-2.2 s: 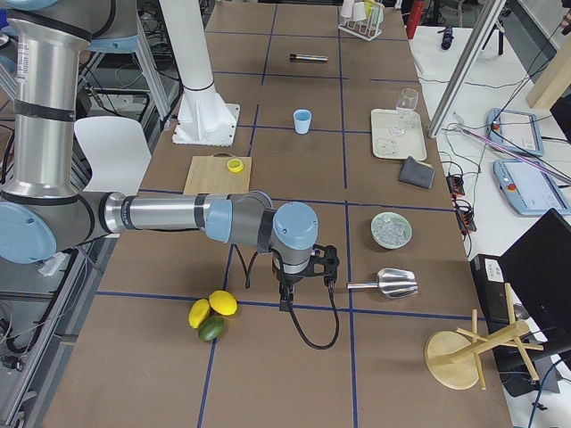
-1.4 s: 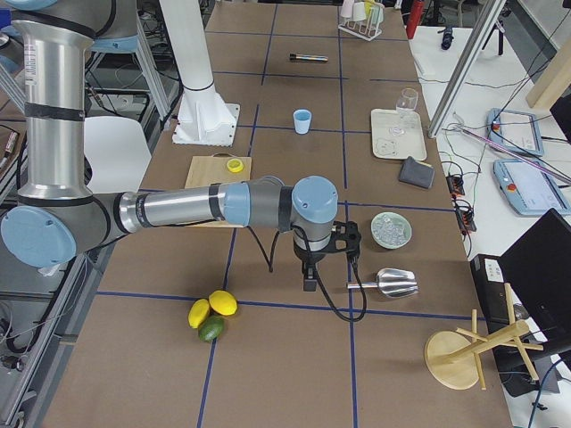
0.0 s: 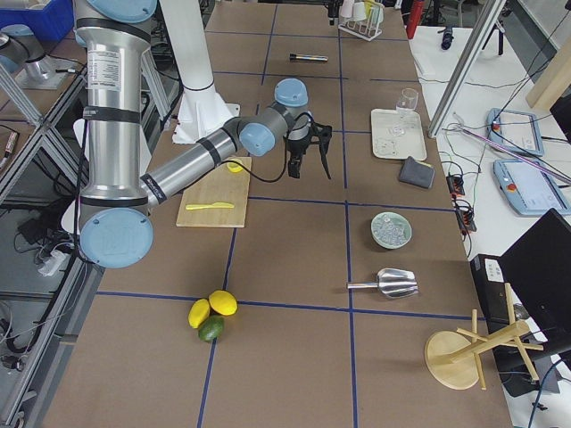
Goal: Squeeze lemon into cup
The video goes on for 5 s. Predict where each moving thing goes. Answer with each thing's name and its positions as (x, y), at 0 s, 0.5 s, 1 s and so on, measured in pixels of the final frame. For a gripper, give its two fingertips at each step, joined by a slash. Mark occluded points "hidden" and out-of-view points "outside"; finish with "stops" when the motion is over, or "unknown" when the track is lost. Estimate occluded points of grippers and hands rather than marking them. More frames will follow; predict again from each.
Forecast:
robot's right gripper: (303, 157)/(298, 179) (279, 146)/(273, 166) (251, 146)/(247, 165) (243, 151)/(239, 169) (240, 155)/(236, 173) (237, 158)/(234, 175) (237, 156)/(234, 172) (237, 157)/(234, 174) (238, 161)/(235, 174) (240, 161)/(238, 172) (243, 160)/(241, 168)

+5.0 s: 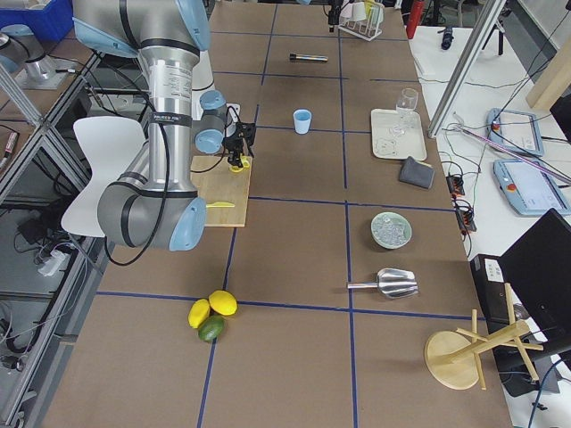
yellow lemon slice: (244, 162) (246, 156) (253, 149) (269, 130) (284, 115) (296, 111) (308, 107) (308, 106) (307, 105) hidden hidden
robot's right gripper: (243, 160)/(241, 167) (244, 153)/(243, 160) (251, 148)/(249, 154) (265, 130)/(264, 137) (287, 107)/(285, 113) (301, 103)/(300, 109) (307, 105)/(305, 111) (307, 106)/(305, 112) (305, 105)/(303, 113) (305, 100)/(302, 114) (311, 103)/(309, 119)

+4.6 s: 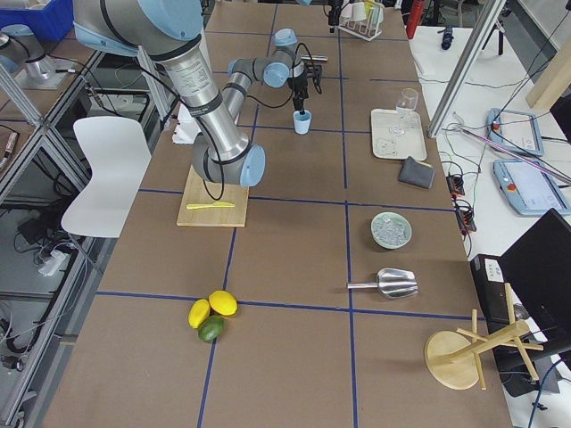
steel muddler with black tip: (309, 58) (309, 58) (309, 58) (309, 58) (309, 58) (309, 58) (312, 56) (322, 51) (331, 46) (338, 41) (345, 36)
robot's left gripper: (336, 28)/(331, 35) (335, 30)/(331, 37) (326, 42)/(324, 49) (317, 52)/(316, 61) (317, 54)/(316, 63) (317, 56)/(316, 65) (316, 60)/(316, 65) (319, 58)/(318, 61) (338, 47)/(337, 50) (360, 37)/(359, 41) (364, 31)/(363, 35)
robot's right gripper: (306, 99)/(302, 114) (315, 107)/(313, 122) (336, 118)/(337, 135) (354, 142)/(359, 162) (358, 157)/(363, 179) (357, 163)/(362, 186) (357, 163)/(362, 186) (357, 164)/(362, 187) (350, 187)/(352, 212) (328, 221)/(328, 247) (318, 255)/(318, 285)

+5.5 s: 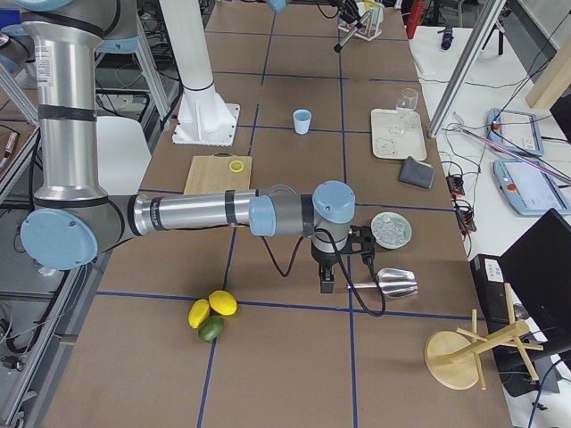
steel muddler with black tip: (352, 32) (347, 35) (333, 45) (320, 58) (309, 70) (307, 77) (306, 84) (306, 89) (306, 94) (306, 99) (306, 100)
robot's left gripper: (362, 25)/(361, 28) (358, 27)/(356, 29) (342, 39)/(340, 41) (323, 47)/(322, 49) (316, 59)/(314, 62) (312, 69)/(310, 72) (313, 75)/(311, 78) (313, 80)/(311, 83) (313, 84)/(311, 88) (313, 89)/(311, 93) (312, 94)/(311, 97)

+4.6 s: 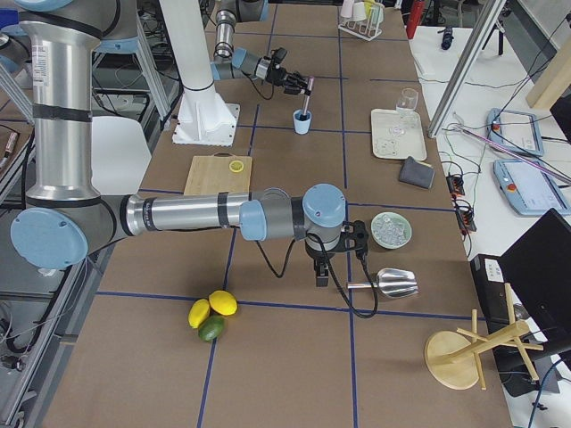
steel muddler with black tip: (306, 101) (306, 100) (306, 100) (309, 88) (313, 72) (317, 56) (316, 50) (315, 45) stops
robot's left gripper: (313, 91)/(311, 94) (312, 94)/(311, 98) (312, 93)/(310, 96) (312, 81)/(309, 84) (312, 59)/(309, 63) (322, 46)/(318, 49) (322, 39)/(317, 42) (321, 36)/(316, 39) (320, 41)/(316, 44) (320, 43)/(317, 45) (327, 39)/(326, 42)

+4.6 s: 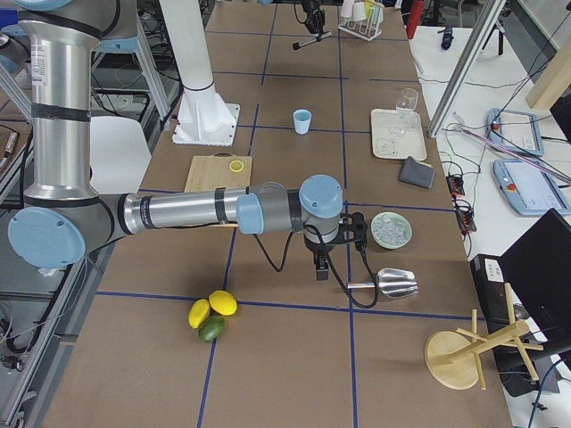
steel muddler with black tip: (312, 40) (312, 42) (312, 44) (311, 45) (310, 49) (308, 53) (306, 56) stops
robot's left gripper: (322, 41)/(319, 43) (326, 40)/(325, 43) (322, 43)/(321, 47) (320, 47)/(320, 51) (315, 57)/(315, 61) (314, 58)/(313, 62) (313, 58)/(313, 62) (317, 50)/(316, 63) (335, 26)/(333, 38) outside outside

